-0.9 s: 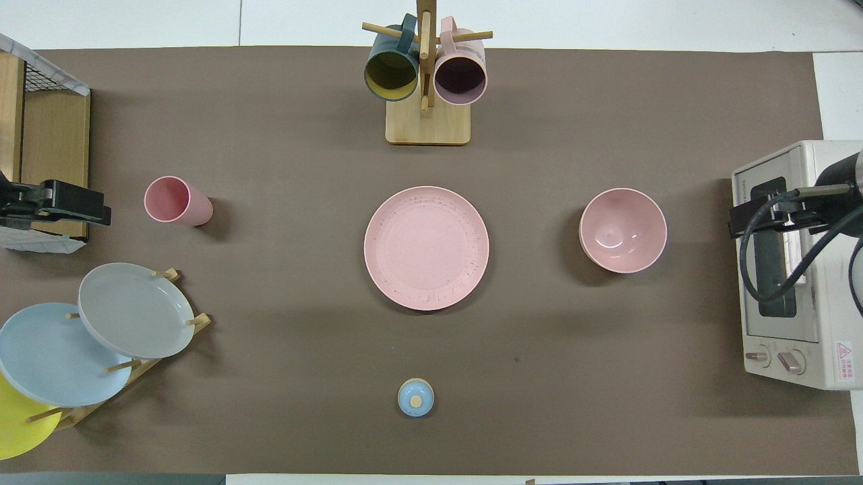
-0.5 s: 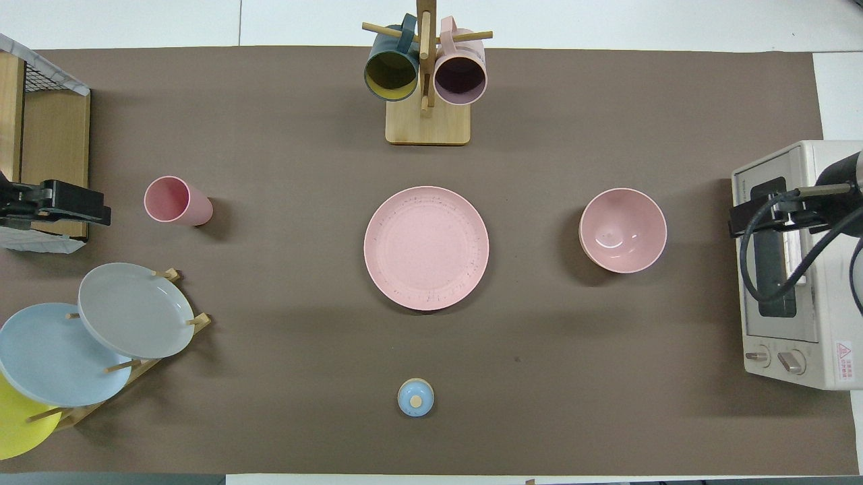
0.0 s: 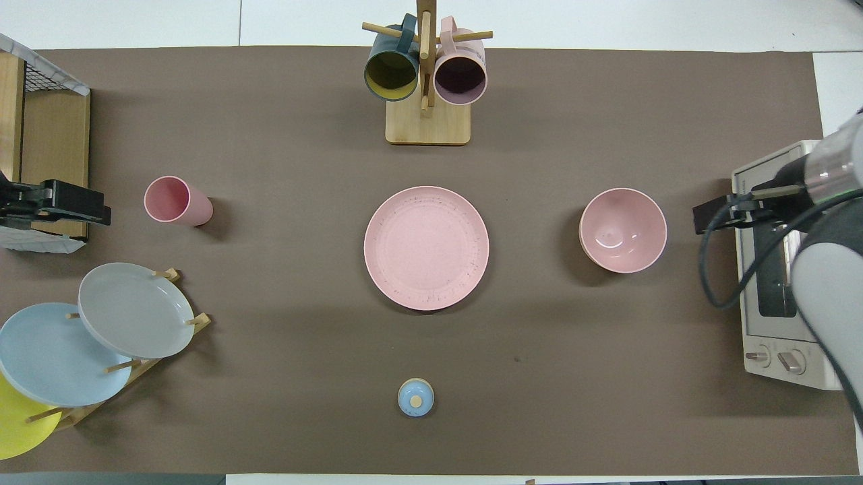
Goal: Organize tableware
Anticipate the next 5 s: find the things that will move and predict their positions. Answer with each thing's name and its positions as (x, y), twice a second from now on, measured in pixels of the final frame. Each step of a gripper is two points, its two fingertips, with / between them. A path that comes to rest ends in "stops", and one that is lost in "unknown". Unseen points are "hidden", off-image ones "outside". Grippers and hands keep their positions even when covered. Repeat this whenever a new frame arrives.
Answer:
pink bowl: (623, 230) (623, 230) (623, 230) hidden hidden (491, 209) (455, 221) (429, 241) (420, 255) stops
pink cup: (178, 202) (178, 202) (178, 202) (178, 202) (178, 202) (178, 202) (178, 202) (178, 202) (178, 202) (177, 207) (160, 191)
robot's left gripper: (101, 215)/(25, 220) (101, 215)/(25, 219) (101, 215)/(25, 219) (101, 215)/(25, 219) (101, 215)/(25, 219) (104, 204)/(30, 210) (184, 177)/(128, 181) (200, 189)/(147, 191) (210, 203)/(165, 205) (199, 206)/(188, 207) (182, 186)/(179, 186)
robot's right gripper: (772, 219)/(702, 225) (600, 214)/(547, 221) (600, 222)/(550, 231) (589, 236)/(562, 242) (578, 238)/(576, 238) (502, 221)/(500, 221) (392, 236)/(390, 236) (392, 247)/(390, 247) (387, 260)/(385, 260) (412, 222)/(369, 226) (642, 199)/(571, 207)

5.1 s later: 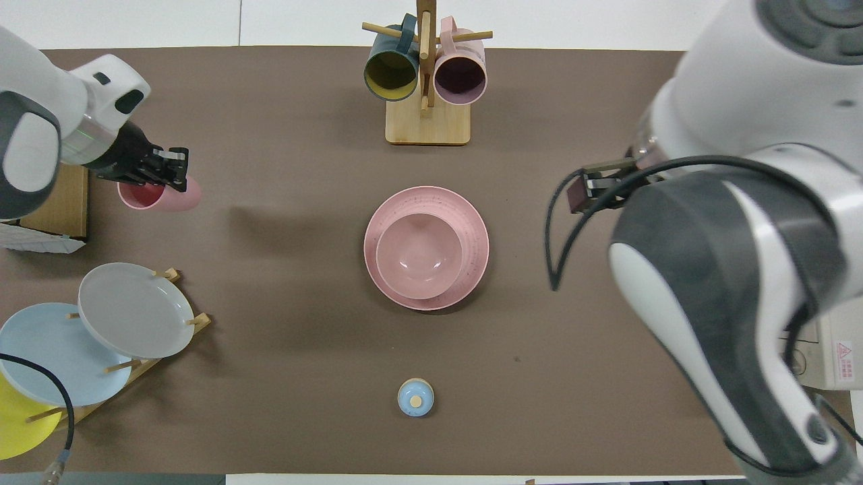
pink cup: (158, 189) (305, 204) (386, 235) (401, 248) (411, 252) (419, 252) stops
robot's left gripper: (178, 181)/(174, 182) (324, 184)/(321, 185) (410, 220)/(407, 222) (421, 234)/(418, 235) (434, 244)/(431, 245) (440, 233)/(413, 246) (330, 181)/(270, 210) (129, 200)/(57, 220) (127, 208)/(53, 221) (121, 212)/(44, 221) (124, 220)/(48, 229)
robot's right gripper: (670, 202)/(598, 213) (764, 227)/(690, 239) (772, 227)/(699, 235) (793, 232)/(719, 239) (797, 233)/(724, 240) (805, 233)/(731, 239) (813, 229)/(737, 235) (826, 228)/(750, 232) stops

